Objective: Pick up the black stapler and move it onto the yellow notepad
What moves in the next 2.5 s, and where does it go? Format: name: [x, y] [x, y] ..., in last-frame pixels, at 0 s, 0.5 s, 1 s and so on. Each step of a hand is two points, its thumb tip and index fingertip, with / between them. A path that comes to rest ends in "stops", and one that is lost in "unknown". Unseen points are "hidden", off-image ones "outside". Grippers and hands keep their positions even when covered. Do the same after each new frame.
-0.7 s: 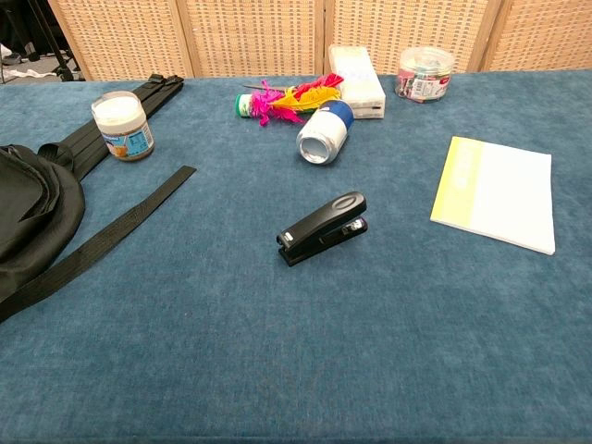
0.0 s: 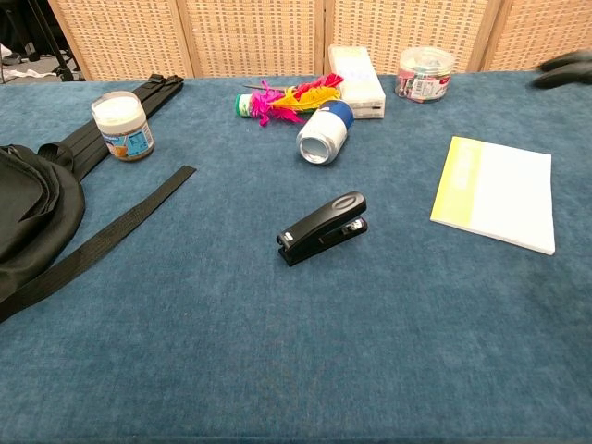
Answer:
black stapler: [323, 228] [323, 228] [323, 229] [337, 197] [436, 152] [477, 168]
five-fingered robot hand: [590, 190]/[533, 84] [454, 254]/[364, 158] [370, 253]/[310, 194] [352, 206]/[327, 182] [447, 159]/[427, 137] [503, 174]/[456, 144]

